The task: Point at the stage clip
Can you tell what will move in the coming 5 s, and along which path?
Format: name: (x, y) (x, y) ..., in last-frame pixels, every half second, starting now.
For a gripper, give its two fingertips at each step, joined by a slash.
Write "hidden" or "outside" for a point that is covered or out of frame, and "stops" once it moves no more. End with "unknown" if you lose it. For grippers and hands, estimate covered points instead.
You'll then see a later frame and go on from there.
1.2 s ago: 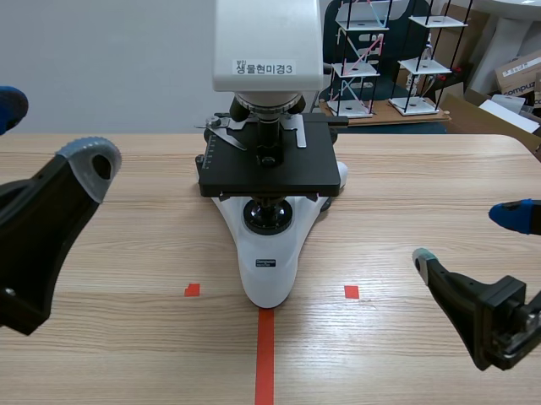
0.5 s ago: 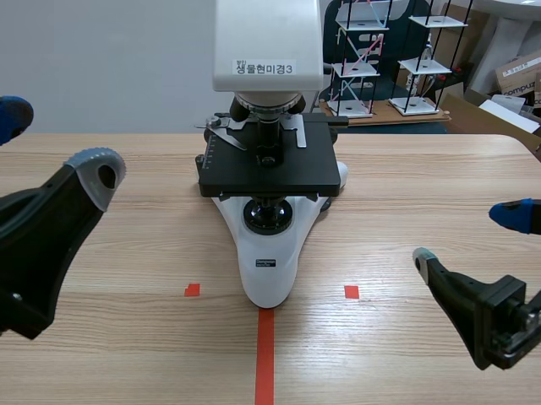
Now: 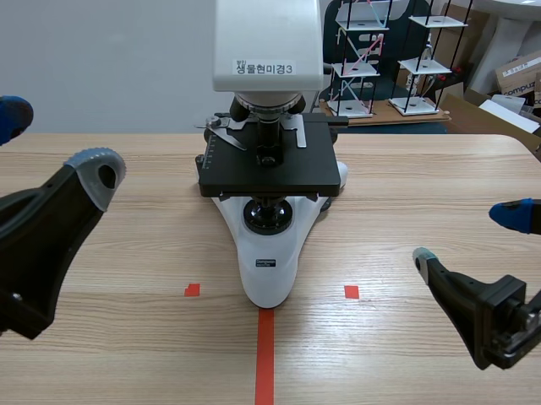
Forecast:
robot's left gripper: (14, 107)/(90, 140) (14, 107)/(90, 140) (28, 113)/(71, 132) (49, 123)/(49, 123) (78, 144)/(78, 144) (91, 119)/(91, 119) (142, 97)/(142, 97) (146, 110)/(146, 110) (167, 111)/(167, 111) (186, 114)/(186, 114) (185, 114)/(185, 114)

